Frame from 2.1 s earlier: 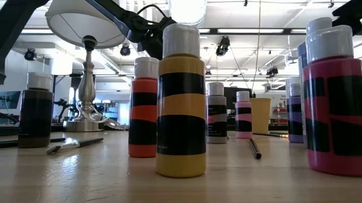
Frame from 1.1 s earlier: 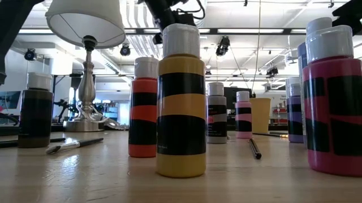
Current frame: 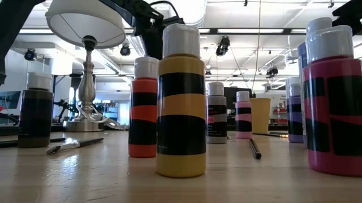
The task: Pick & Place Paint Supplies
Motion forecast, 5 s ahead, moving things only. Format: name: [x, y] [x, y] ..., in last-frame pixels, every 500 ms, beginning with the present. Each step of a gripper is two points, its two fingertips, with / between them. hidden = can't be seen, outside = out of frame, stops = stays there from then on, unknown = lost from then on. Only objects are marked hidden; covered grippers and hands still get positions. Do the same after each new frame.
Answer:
robot's left gripper: [165, 92]/[170, 94] [165, 90]/[170, 93] [170, 80]/[175, 82] [178, 46]/[183, 45] [191, 34]/[195, 29] outside outside [135, 11]/[136, 5] [126, 43]/[128, 39] [126, 32]/[126, 27] [116, 31]/[114, 26]
robot's right gripper: [333, 15]/[318, 31] [333, 15]/[318, 31] [333, 15]/[318, 31] [333, 15]/[318, 31] [333, 15]/[318, 31] [333, 15]/[318, 31] [333, 15]/[318, 31] [333, 15]/[318, 31] [333, 15]/[319, 31] [333, 15]/[318, 31] outside

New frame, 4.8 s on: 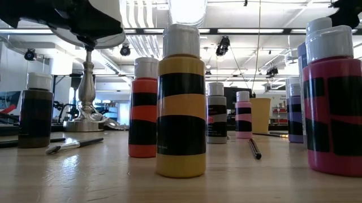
robot's left gripper: [120, 26]/[119, 21] [104, 27]/[99, 21] [95, 40]/[89, 35] [86, 46]/[79, 41] stops
robot's right gripper: [335, 4]/[317, 22] outside outside/[277, 7] outside/[275, 14] outside/[288, 11] outside/[310, 2] outside/[310, 17] outside/[310, 35] [342, 3]/[309, 38] [334, 9]/[304, 41] [328, 27]/[300, 51]

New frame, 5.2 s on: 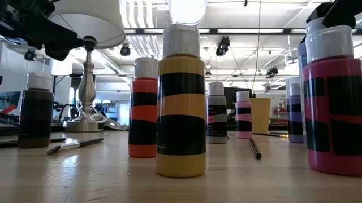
blue paint bottle: [320, 86] [320, 86] [320, 86] [320, 85] [314, 72] [269, 17] [229, 26] [214, 46] [207, 63] [201, 79] [198, 89]
robot's right gripper: [326, 25]/[301, 48] [320, 26]/[305, 41] [319, 29]/[307, 40] [318, 31]/[308, 40] [317, 16]/[308, 26] outside [226, 0]/[227, 4] [212, 24]/[214, 26] [200, 49]/[202, 51] [196, 61]/[198, 62] [197, 68]/[199, 69]

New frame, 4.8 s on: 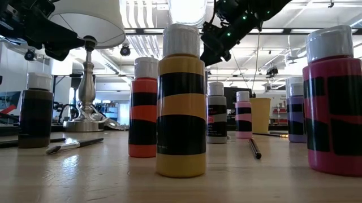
robot's right gripper: [197, 66]/[199, 67] [195, 72]/[198, 72] [195, 86]/[197, 86] [195, 87]/[198, 87] [196, 77]/[200, 78] [211, 54]/[215, 56] [231, 15]/[232, 19] outside/[263, 4] [294, 1]/[290, 8] [311, 21]/[308, 24] [324, 41]/[322, 43]

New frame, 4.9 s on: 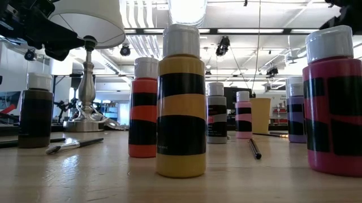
robot's left gripper: [84, 47]/[78, 42] [84, 47]/[78, 42] [85, 47]/[78, 42] [85, 47]/[78, 42] [84, 47]/[78, 42] [84, 47]/[78, 42] [88, 21]/[81, 12] [88, 12]/[79, 1] [90, 18]/[85, 10] [55, 22]/[50, 12] [24, 20]/[15, 9]
robot's right gripper: [323, 44]/[321, 45] [328, 36]/[324, 39] [329, 35]/[323, 40] [330, 35]/[322, 40] [331, 34]/[321, 41] [332, 33]/[320, 41] [333, 33]/[319, 42] [335, 31]/[318, 43] [336, 31]/[317, 43] [335, 31]/[318, 43] [334, 32]/[319, 42]

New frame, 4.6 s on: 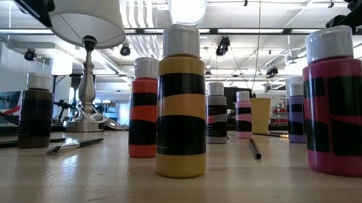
robot's left gripper: [49, 23]/[43, 14] [17, 18]/[7, 5] outside outside outside outside outside outside outside outside outside

